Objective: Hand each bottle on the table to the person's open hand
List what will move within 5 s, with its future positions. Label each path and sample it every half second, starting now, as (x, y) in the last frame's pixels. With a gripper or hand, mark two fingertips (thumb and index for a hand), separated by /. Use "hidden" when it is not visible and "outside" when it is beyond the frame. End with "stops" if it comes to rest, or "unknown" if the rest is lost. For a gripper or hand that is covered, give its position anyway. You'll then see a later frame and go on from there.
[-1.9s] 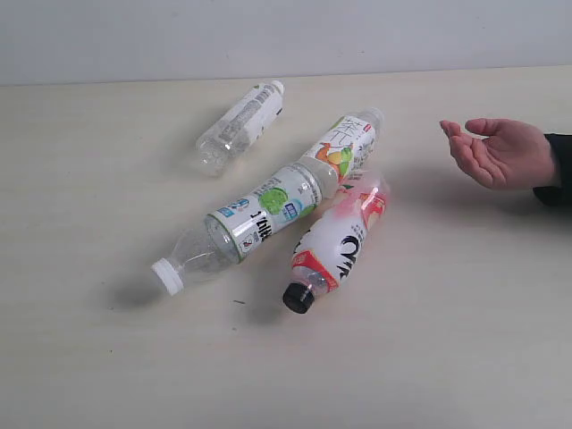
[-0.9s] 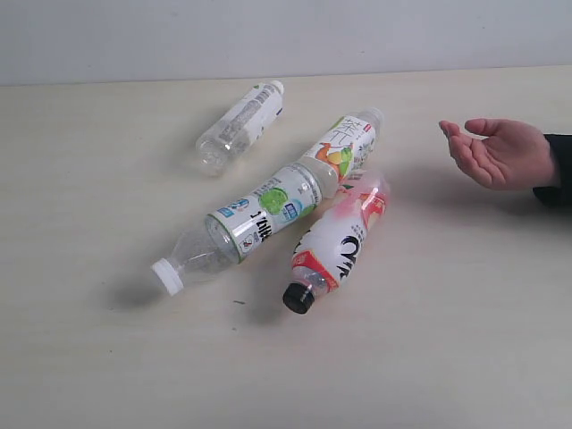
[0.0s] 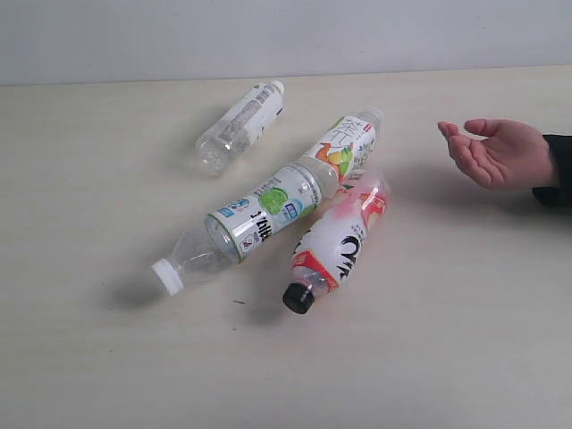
large clear bottle with lime label: (243, 226) (243, 226) (243, 226) (243, 226) (243, 226) (241, 226) (235, 220) (223, 207) (248, 206) (342, 170) (457, 107)
person's hand: (465, 125)/(438, 123) (464, 126)/(438, 124) (462, 127)/(435, 126) (462, 128)/(430, 131) (468, 126)/(433, 131) (468, 125)/(434, 131) (467, 126)/(434, 131) (466, 127)/(434, 131) (467, 126)/(434, 130) (467, 127)/(435, 132) (467, 130)/(435, 139)
robot's left gripper: outside (177, 131)/(216, 154) (235, 176)/(280, 224) (246, 187)/(283, 234) (244, 193)/(279, 240) (245, 207)/(279, 253) (243, 218)/(268, 253) (233, 196)/(260, 233) (238, 184)/(281, 216) (316, 165)/(375, 187) (460, 114)/(543, 97)

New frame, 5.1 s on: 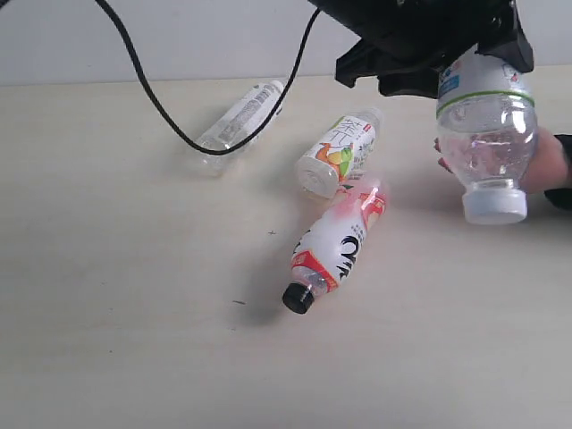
large clear bottle with lime label: (481, 94) (517, 98) (517, 109) (500, 127) (497, 125) (499, 127) hidden hidden hidden hidden hidden
person's hand: (467, 131)/(435, 141) (471, 134)/(438, 140) (473, 135)/(441, 143) (474, 132)/(442, 143) (472, 129)/(432, 144) (480, 123)/(432, 149) outside outside outside outside outside
robot's left gripper: (477, 102)/(561, 78) (522, 120)/outside (520, 134)/outside (504, 142)/(559, 118) (494, 138)/(559, 111) (492, 145)/(564, 120) (503, 102)/(520, 98) (392, 102)/(393, 103) (385, 105)/(386, 106) (318, 162)/(318, 163) (270, 183)/(270, 183)

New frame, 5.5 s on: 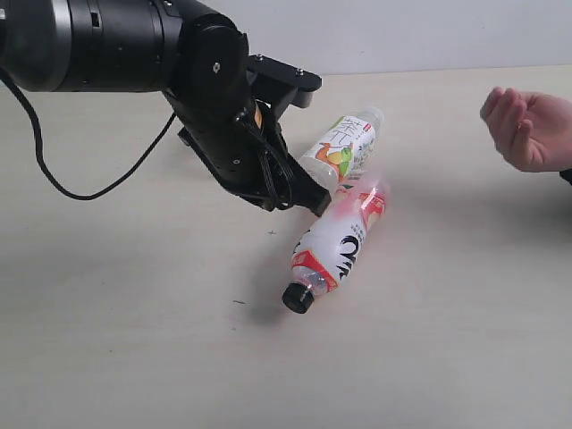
pink bottle with black cap: (340, 239) (340, 239) (340, 239) (340, 239) (340, 239) (340, 239) (335, 236) (327, 234) (333, 204) (361, 176) (479, 73)
person's hand: (505, 94)/(494, 89) (480, 112)/(455, 114) (476, 117)/(452, 119) (476, 118)/(446, 122) (476, 116)/(444, 122) (474, 116)/(443, 124) (474, 117)/(444, 124) (477, 119)/(449, 127) (475, 127)/(446, 139) (472, 129)/(442, 143) (474, 129)/(441, 143)
robot's left gripper: (288, 205)/(289, 205) (305, 206)/(308, 207) (304, 189)/(373, 219) (321, 207)/(385, 247) (321, 198)/(383, 240) (324, 206)/(383, 247) (317, 229)/(374, 269) (314, 244)/(357, 275) (319, 220)/(365, 252) (340, 198)/(394, 226) (499, 85)/outside

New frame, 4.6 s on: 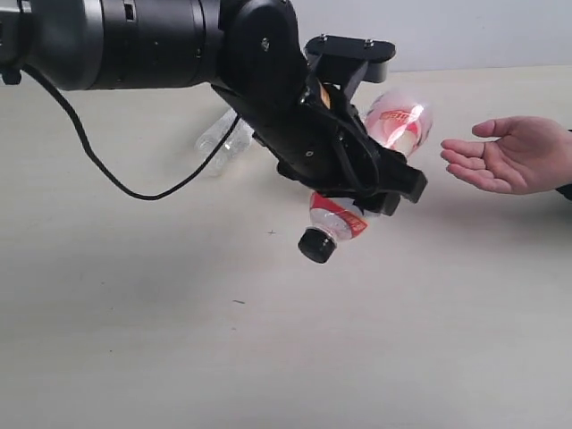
pink bottle with black cap: (368, 171) (486, 74) (508, 93) (504, 126) (496, 144) (500, 149) (510, 156) (529, 142) (558, 95) hidden hidden
person's hand: (472, 130)/(442, 144) (474, 129)/(440, 143) (479, 131)/(443, 147) (489, 136)/(451, 159) (492, 139)/(449, 171) (494, 142)/(445, 178) (501, 143)/(445, 183) (518, 135)/(467, 174) (518, 93)/(518, 136) outside outside
robot's left gripper: (352, 191)/(409, 219) (512, 94)/outside (521, 140)/outside (512, 167)/outside (505, 179)/(570, 155) (500, 184)/outside (494, 197)/outside (498, 176)/outside (507, 161)/(532, 162) (379, 164)/(380, 165) (273, 151)/(273, 151)

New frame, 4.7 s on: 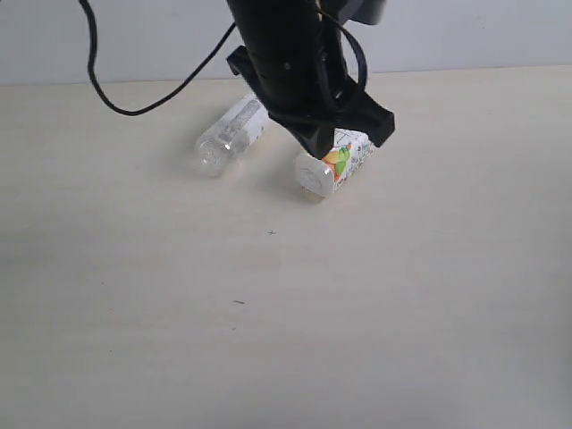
robot's left gripper: (339, 153)/(339, 154) (226, 158)/(226, 158) (202, 159)/(202, 160) (211, 154)/(212, 154) (224, 124)/(225, 124) (239, 83)/(240, 83) (253, 31)/(254, 32) (254, 36)/(254, 36) (208, 31)/(209, 31) (225, 58)/(225, 58) (231, 86)/(231, 86)

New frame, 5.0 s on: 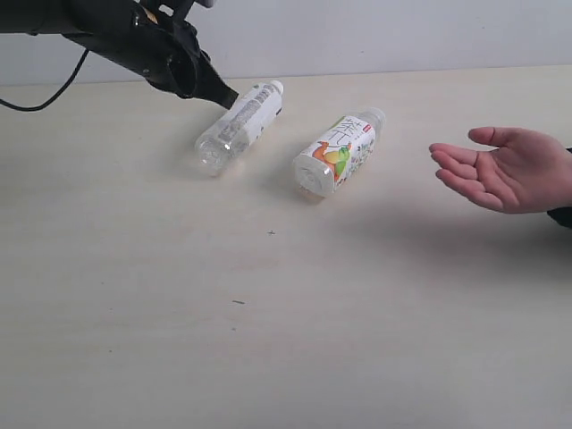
clear bottle with white label: (240, 126) (240, 126) (240, 126) (240, 126) (240, 126) (240, 126) (241, 123) (230, 129) (215, 138) (230, 123) (383, 96)
person's hand: (468, 134)/(429, 148) (467, 139)/(428, 154) (465, 145)/(426, 160) (465, 147)/(425, 163) (465, 146)/(425, 162) (464, 149)/(425, 165) (463, 149)/(424, 166) (462, 149)/(421, 168) (461, 151)/(418, 170) (462, 153)/(419, 175) (469, 155)/(422, 178)
robot's left gripper: (231, 86)/(231, 86) (262, 43)/(262, 43) (256, 70)/(275, 78) (242, 72)/(292, 90) (239, 104)/(285, 125) (239, 116)/(283, 137) (239, 122)/(270, 140) (224, 118)/(258, 135) (212, 140)/(248, 156) (224, 130)/(271, 149) (425, 102)/(504, 90)

